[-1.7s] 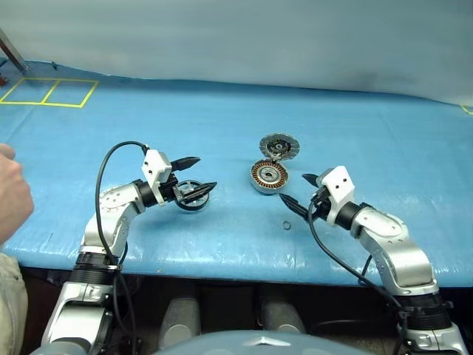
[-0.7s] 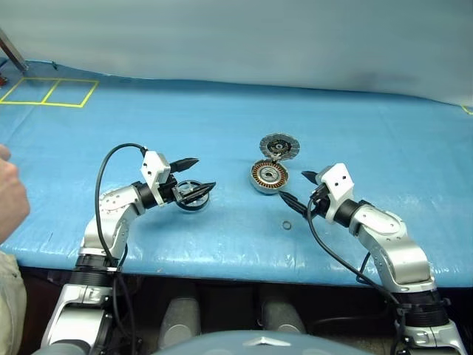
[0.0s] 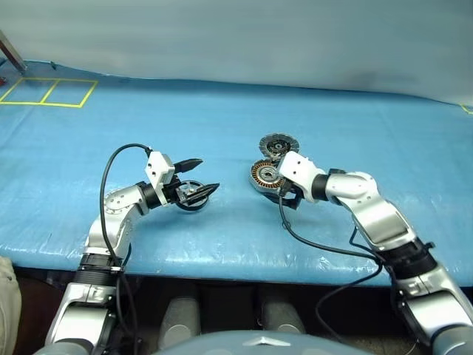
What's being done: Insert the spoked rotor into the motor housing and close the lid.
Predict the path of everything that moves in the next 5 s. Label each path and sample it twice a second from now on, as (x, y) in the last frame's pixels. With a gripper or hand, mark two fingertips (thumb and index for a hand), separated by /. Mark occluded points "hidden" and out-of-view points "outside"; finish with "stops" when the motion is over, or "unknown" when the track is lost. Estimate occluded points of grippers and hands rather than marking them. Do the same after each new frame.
motor housing with attached lid: (273, 164) (273, 164) (273, 164) (268, 168) (253, 173) (238, 179) stops
small metal ring: (286, 225) (286, 225) (286, 225) (286, 225) (286, 225) (286, 225) (286, 225) (286, 225) (288, 223) (263, 202) (241, 189)
left gripper: (203, 160)/(220, 184) (201, 163)/(218, 186) (199, 166)/(216, 189) (196, 166)/(213, 189) (195, 166)/(213, 189) (194, 166)/(212, 189) (202, 171)/(217, 196) (212, 178)/(223, 206) (213, 182)/(224, 209) (207, 181)/(219, 208) (201, 182)/(215, 207)
right gripper: (260, 192)/(275, 165) (260, 192)/(272, 165) (259, 191)/(268, 164) (253, 193)/(261, 167) (235, 199)/(246, 172) (217, 206)/(231, 177) (242, 212)/(261, 188) (272, 224)/(294, 208) (284, 225)/(291, 220) (259, 205)/(267, 198) (237, 193)/(244, 186)

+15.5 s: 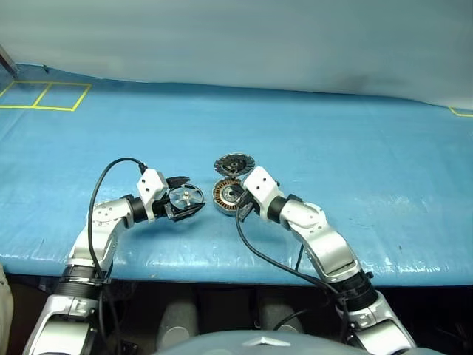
left gripper: (191, 178)/(205, 203) (190, 179)/(205, 204) (189, 180)/(205, 205) (186, 181)/(199, 208) (182, 181)/(193, 207) (179, 183)/(192, 205) (178, 187)/(192, 206) (177, 187)/(192, 200) (177, 188)/(191, 200) (177, 188)/(190, 200) (175, 187)/(188, 203)

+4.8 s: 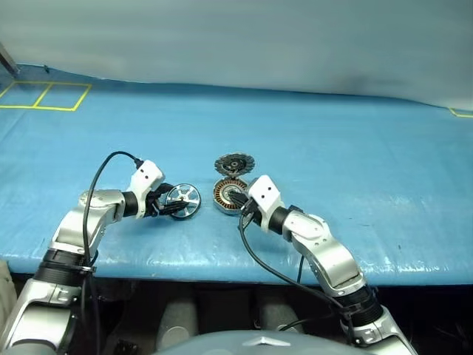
spoked rotor: (183, 201) (182, 200) (179, 193) (179, 188) stops
left gripper: (175, 188)/(188, 203) (176, 186)/(187, 203) (169, 175)/(186, 196) (171, 168)/(190, 186) (173, 148)/(194, 164) (187, 158)/(184, 170) (186, 177)/(173, 189) (185, 181)/(172, 193) (183, 180)/(171, 192) (181, 181)/(172, 190) (180, 182)/(174, 188)
right gripper: (228, 195)/(230, 192) (224, 196)/(227, 192) (225, 195)/(228, 192) (227, 197)/(230, 194) (228, 196)/(231, 193) (233, 197)/(235, 194) (236, 199)/(239, 196) stops

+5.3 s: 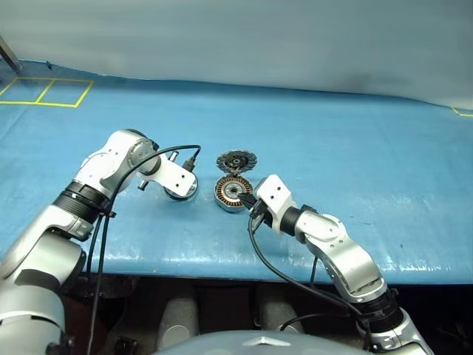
spoked rotor: (180, 184) (180, 182) (180, 179) (193, 183) (214, 189) (222, 190) (227, 186) (229, 183) (231, 185) (232, 187) (234, 190)
left gripper: (179, 183)/(175, 187) (178, 179)/(175, 184) (178, 175)/(176, 180) (189, 178)/(187, 184) (208, 184)/(206, 190) (217, 185)/(215, 191) (222, 182)/(220, 188) (224, 179)/(222, 185) (223, 181)/(222, 188) (220, 187)/(221, 196) (217, 192)/(220, 205)
right gripper: (238, 196)/(240, 193) (245, 194)/(247, 191) (254, 191)/(256, 188) (259, 193)/(261, 191) (259, 203)/(262, 200) (256, 205)/(258, 203) (253, 209)/(255, 207) (253, 213)/(255, 211) (255, 207)/(258, 205) (260, 187)/(263, 185) (265, 168)/(268, 166)
human hand: outside outside outside outside outside (7, 233)/(1, 229) (8, 237)/(1, 231) (9, 239)/(1, 230) (9, 217)/(1, 206) (9, 169)/(1, 160) (9, 121)/(1, 115)

